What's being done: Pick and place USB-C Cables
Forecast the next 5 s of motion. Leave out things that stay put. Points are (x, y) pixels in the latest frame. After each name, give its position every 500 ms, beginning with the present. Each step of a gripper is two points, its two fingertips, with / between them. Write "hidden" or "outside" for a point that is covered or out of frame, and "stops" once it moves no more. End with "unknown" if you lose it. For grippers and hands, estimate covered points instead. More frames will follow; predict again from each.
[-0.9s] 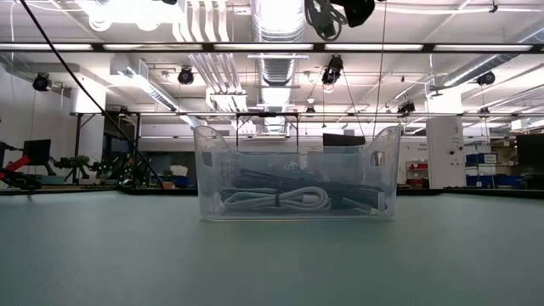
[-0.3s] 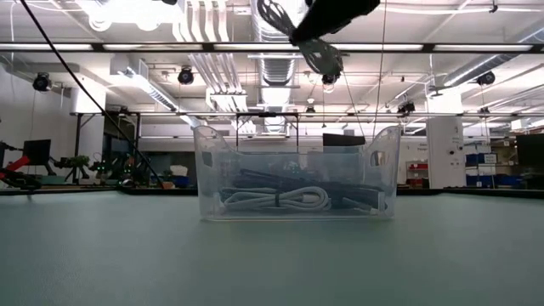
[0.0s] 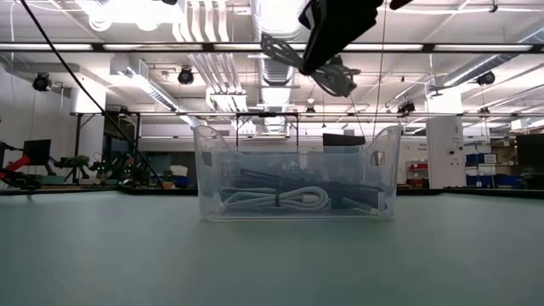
bundled light grey USB-C cable: (309, 66) (313, 88) (314, 117) (312, 157) (312, 171) (311, 179) stops
left gripper: outside outside outside outside outside outside outside outside outside (172, 16)/(171, 21) (150, 31)/(149, 35)
right gripper: (307, 74)/(301, 70) (315, 97)/(309, 93) (316, 127)/(309, 122) (313, 165)/(307, 161) (313, 176)/(305, 173) (313, 181)/(305, 177) (310, 169)/(301, 165) (306, 146)/(297, 142) (310, 90)/(301, 87) (340, 58)/(335, 53) (374, 48)/(372, 43)

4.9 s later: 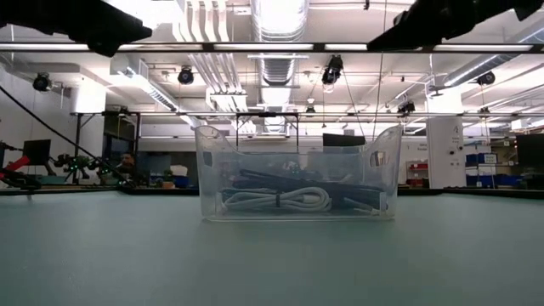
left gripper: (151, 31)/(150, 35) (142, 33)/(142, 37) (134, 35)/(133, 39) (129, 39)/(128, 43) (131, 46)/(130, 51) (132, 56)/(131, 61) (133, 60)/(133, 65) stops
right gripper: (369, 49)/(366, 45) (395, 41)/(393, 37) (421, 34)/(420, 29) (435, 33)/(434, 28) (427, 50)/(426, 46) (426, 53)/(425, 48) stops

